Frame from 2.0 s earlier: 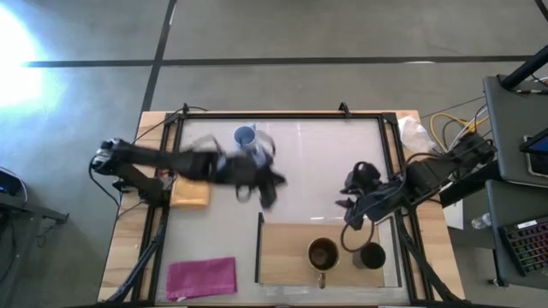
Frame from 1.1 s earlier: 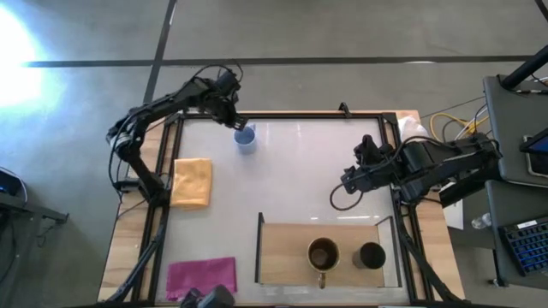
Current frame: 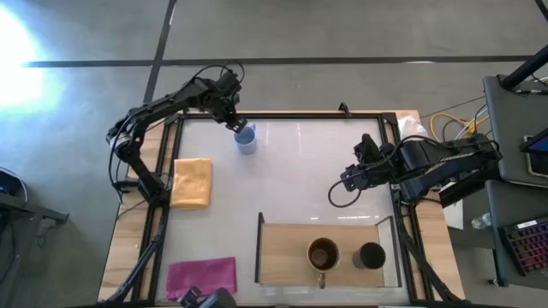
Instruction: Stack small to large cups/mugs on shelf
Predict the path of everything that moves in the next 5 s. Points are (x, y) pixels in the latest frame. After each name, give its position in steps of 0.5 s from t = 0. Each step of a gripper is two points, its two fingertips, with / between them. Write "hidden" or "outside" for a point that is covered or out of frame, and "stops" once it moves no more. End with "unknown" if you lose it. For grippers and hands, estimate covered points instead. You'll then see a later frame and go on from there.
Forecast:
light blue mug: (246, 139) (246, 139) (250, 138) (254, 137) (254, 137) (251, 142) (247, 148) (245, 159) (245, 171) (250, 172) (251, 169)
robot's left gripper: (230, 121)/(235, 125) (229, 128)/(235, 131) (230, 135)/(236, 138) (238, 129)/(244, 131) (242, 125)/(249, 127) (242, 131)/(248, 133) (243, 134)/(244, 134) (249, 147)/(249, 147) (251, 161)/(251, 161) (255, 160)/(254, 161) (256, 151)/(255, 156)
robot's right gripper: (347, 168)/(358, 161) (347, 168)/(358, 161) (347, 169)/(358, 162) (348, 170)/(359, 164) (348, 170)/(359, 164) (348, 171)/(359, 164) (348, 171)/(359, 165) (348, 171)/(360, 165) (346, 179)/(356, 172) stops

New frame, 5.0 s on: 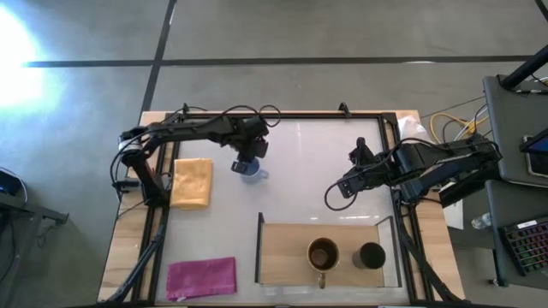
light blue mug: (251, 169) (252, 168) (253, 167) (255, 167) (257, 165) (258, 164) (261, 164) (265, 163) stops
robot's left gripper: (256, 151)/(255, 156) (240, 144)/(244, 149) (231, 161)/(236, 164) (237, 160)/(241, 162) (245, 151)/(248, 152) (235, 152)/(238, 153) (243, 158)/(246, 160) (250, 156)/(252, 157) (250, 154)/(253, 155) (239, 154)/(244, 156) (230, 151)/(236, 153)
robot's right gripper: (343, 179)/(353, 173) (343, 177)/(353, 171) (330, 159)/(332, 158) (290, 165)/(290, 165) (279, 169)/(279, 169) (281, 170)/(281, 170) (279, 167)/(279, 167) (281, 168)/(281, 168) (284, 167)/(284, 167) (281, 155)/(287, 152) (275, 156)/(281, 153)

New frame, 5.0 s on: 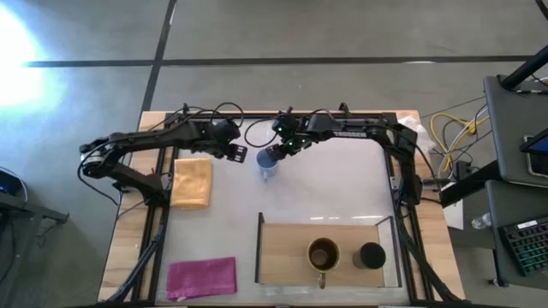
light blue mug: (267, 163) (268, 163) (268, 163) (268, 163) (269, 164) (273, 165) (279, 175) (284, 203) (286, 239) (285, 253) (277, 252)
robot's left gripper: (230, 151)/(236, 153) (237, 146)/(243, 147) (249, 151)/(256, 153) (255, 154)/(262, 156) (258, 157)/(262, 158) (262, 159)/(262, 159) (271, 158)/(271, 158) (272, 194)/(272, 194) (273, 228)/(273, 228) (274, 244)/(274, 244) (266, 243)/(266, 243)
robot's right gripper: (275, 156)/(281, 153) (277, 150)/(284, 147) (295, 163)/(302, 158) (315, 164)/(322, 159) (336, 167)/(344, 165) (338, 173)/(346, 171) (340, 179)/(347, 176) (344, 187)/(350, 183) (344, 198)/(348, 195) (328, 217)/(328, 217) (308, 233)/(308, 233)

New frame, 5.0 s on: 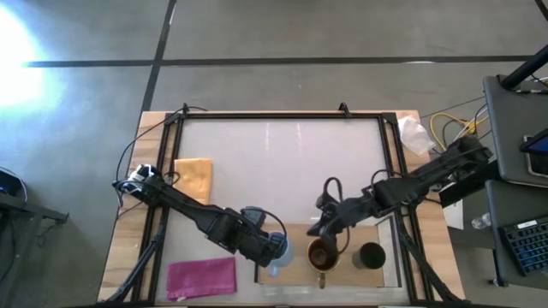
light blue mug: (277, 252) (277, 248) (277, 248) (278, 248) (279, 247) (283, 249) (285, 249) (286, 247) (286, 241) (287, 235) (287, 235)
robot's left gripper: (266, 243)/(266, 243) (266, 240)/(266, 240) (267, 240)/(267, 240) (267, 240)/(267, 240) (269, 240)/(269, 240) (271, 241)/(271, 241) (273, 241)/(273, 241) (273, 240)/(273, 240) (273, 240)/(278, 241) (273, 240)/(278, 241) (278, 231)/(283, 232)
robot's right gripper: (308, 233)/(308, 233) (298, 235)/(298, 235) (301, 236)/(301, 236) (299, 239)/(299, 239) (296, 242)/(296, 242) (295, 241)/(295, 241) (296, 241)/(296, 241) (297, 241)/(297, 241) (297, 241)/(297, 241) (298, 241)/(298, 241) (294, 219)/(294, 219)

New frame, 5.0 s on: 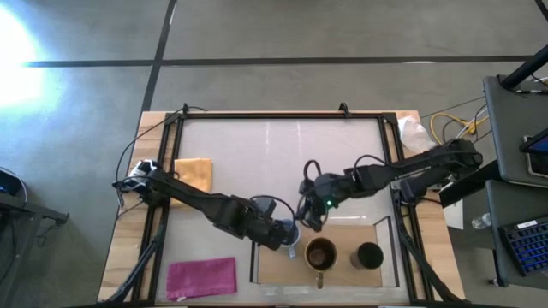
light blue mug: (287, 235) (287, 235) (285, 239) (284, 242) (284, 243) (284, 246) (282, 249) (281, 255) stops
robot's left gripper: (278, 231)/(283, 232) (275, 204)/(279, 206) (269, 194)/(273, 196) (267, 192)/(271, 194) (267, 192)/(271, 194) (266, 194)/(271, 196) (267, 194)/(271, 197) (267, 195)/(271, 198) (266, 195)/(270, 198) (277, 194)/(280, 198) (277, 195)/(280, 199)
robot's right gripper: (294, 219)/(294, 219) (295, 216)/(295, 216) (291, 225)/(291, 225) (298, 239)/(298, 239) (290, 221)/(290, 221) (287, 227)/(287, 227) (285, 233)/(285, 233) (285, 239)/(285, 239) (276, 218)/(276, 218) (291, 197)/(291, 197) (355, 204)/(355, 204)

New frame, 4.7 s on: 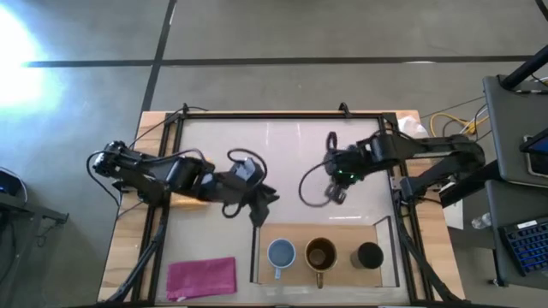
robot's left gripper: (276, 191)/(279, 196) (279, 196)/(281, 200) (279, 195)/(281, 199) (281, 198)/(283, 202) (282, 199)/(284, 203) (282, 199)/(284, 203) (282, 201)/(284, 205) (282, 201)/(283, 206) (282, 202)/(283, 207) (282, 202)/(284, 207) (290, 204)/(291, 209)
robot's right gripper: (330, 182)/(330, 182) (362, 220)/(362, 220) (368, 245)/(368, 245) (362, 231)/(362, 231) (385, 237)/(385, 237) (397, 265)/(397, 265) (390, 280)/(390, 280) (383, 278)/(383, 278) (379, 276)/(379, 276) (377, 276)/(377, 276) (378, 258)/(378, 258)

